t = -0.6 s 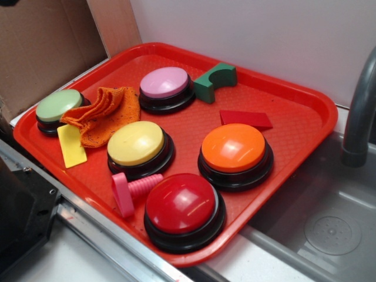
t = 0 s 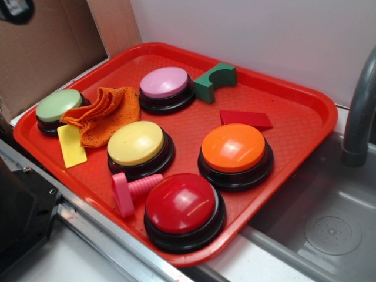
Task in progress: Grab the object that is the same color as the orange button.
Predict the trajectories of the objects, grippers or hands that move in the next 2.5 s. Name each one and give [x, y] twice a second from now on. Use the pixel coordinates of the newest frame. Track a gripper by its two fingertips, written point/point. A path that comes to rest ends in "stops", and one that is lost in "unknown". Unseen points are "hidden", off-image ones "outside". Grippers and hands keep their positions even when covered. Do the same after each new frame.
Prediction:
robot's right gripper: outside/[25, 20] [50, 59]/[86, 67] [81, 86]/[118, 95] [96, 102]/[131, 112] [104, 110]/[126, 116] [107, 90]/[118, 93]

